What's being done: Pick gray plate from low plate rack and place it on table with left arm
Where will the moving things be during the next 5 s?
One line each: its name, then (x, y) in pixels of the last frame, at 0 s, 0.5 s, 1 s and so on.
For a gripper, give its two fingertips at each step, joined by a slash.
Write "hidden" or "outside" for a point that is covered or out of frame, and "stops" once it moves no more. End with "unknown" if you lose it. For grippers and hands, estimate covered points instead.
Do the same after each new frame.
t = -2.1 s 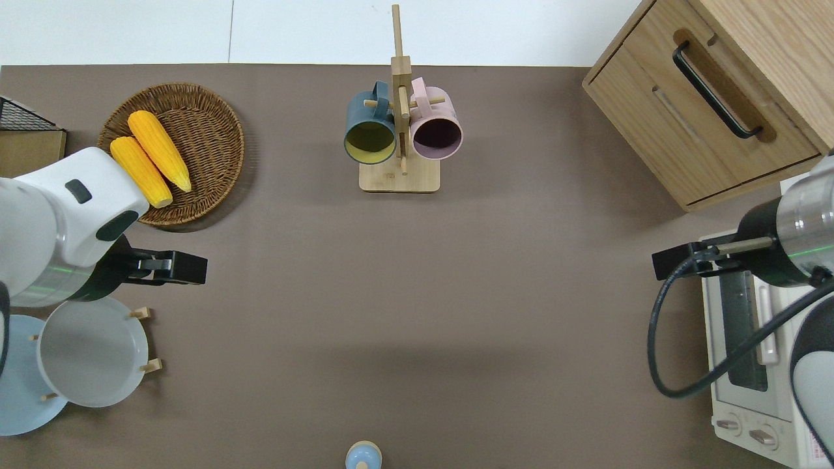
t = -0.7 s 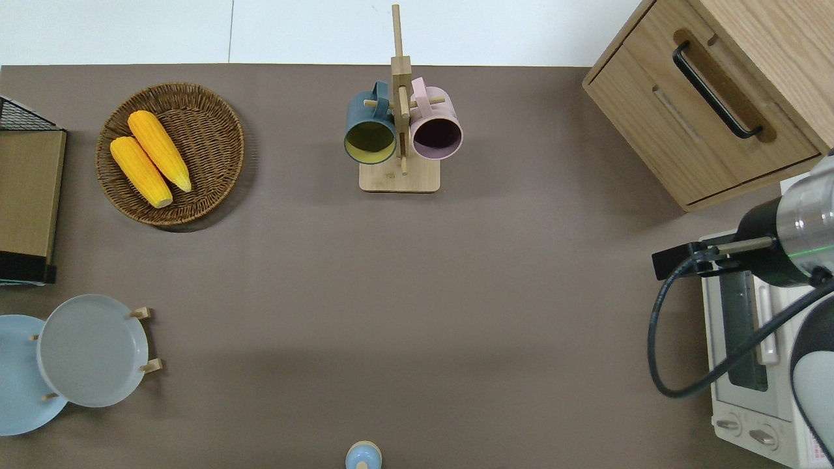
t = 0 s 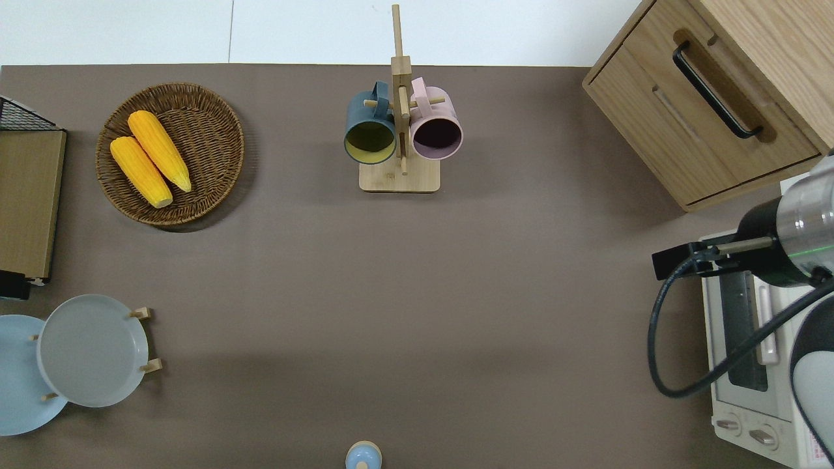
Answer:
gray plate: (92, 350) (92, 350) (92, 350) (92, 350) (92, 350) (92, 350) (80, 352) (61, 354) (45, 357) (76, 357) (130, 352)
robot's left gripper: (24, 293)/outside (35, 304)/outside (64, 314)/outside (90, 329)/(27, 328) (90, 336)/(28, 333) (88, 341)/(35, 339) (72, 339)/(62, 339) (49, 342)/(42, 342) (16, 344)/(7, 344) (50, 347)/(42, 348) (105, 339)/(98, 341)

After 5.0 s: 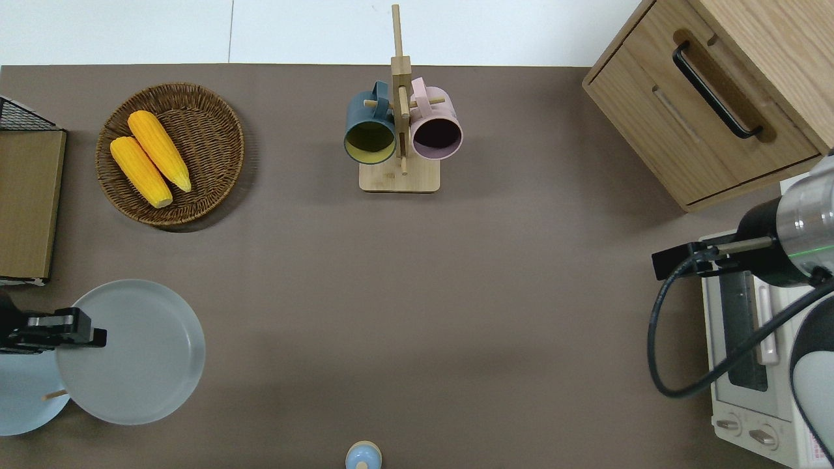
gray plate: (130, 352) (177, 347) (206, 349) (227, 355) (249, 359) (264, 358) (282, 355) stops
robot's left gripper: (105, 339)/(98, 341) (158, 333)/(153, 334) (184, 340)/(180, 340) (207, 345)/(204, 346) (228, 349)/(224, 349) (238, 350)/(224, 350) (238, 345)/(205, 344) (213, 324)/(173, 322) (166, 285)/(113, 288) (131, 258)/(67, 263) (126, 264)/(57, 266)

